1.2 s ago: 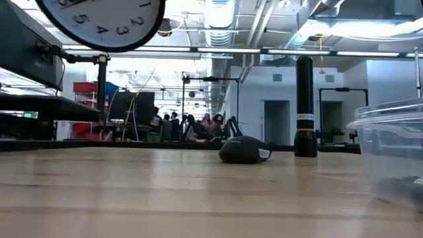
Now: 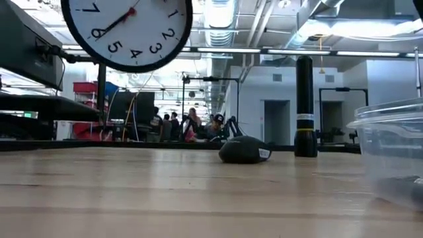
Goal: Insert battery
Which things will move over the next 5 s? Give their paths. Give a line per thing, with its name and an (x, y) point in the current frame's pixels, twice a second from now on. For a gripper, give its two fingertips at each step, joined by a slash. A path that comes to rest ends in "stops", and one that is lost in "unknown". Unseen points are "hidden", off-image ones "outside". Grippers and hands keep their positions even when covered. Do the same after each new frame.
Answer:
round black wall clock: (127, 13) (101, 63) (75, 112) (71, 125) (71, 129) (73, 139) (73, 145) stops
right gripper: outside outside (102, 100)/(119, 122) (105, 104)/(122, 126) (108, 108)/(127, 131) (120, 115)/(138, 133) (145, 82)/(173, 95) (172, 24)/(215, 36) outside outside (354, 13)/(355, 36)

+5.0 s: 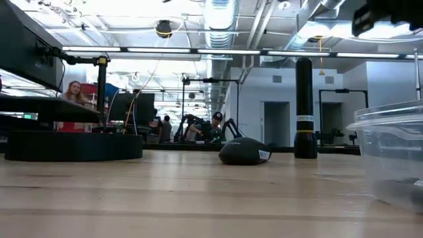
right gripper: (354, 13)/(355, 36) (342, 39)/(352, 75) (333, 69)/(355, 94) (336, 64)/(355, 93) stops
left gripper: outside outside outside outside outside (83, 50)/(69, 65) (92, 59)/(74, 78) (100, 63)/(82, 85) stops

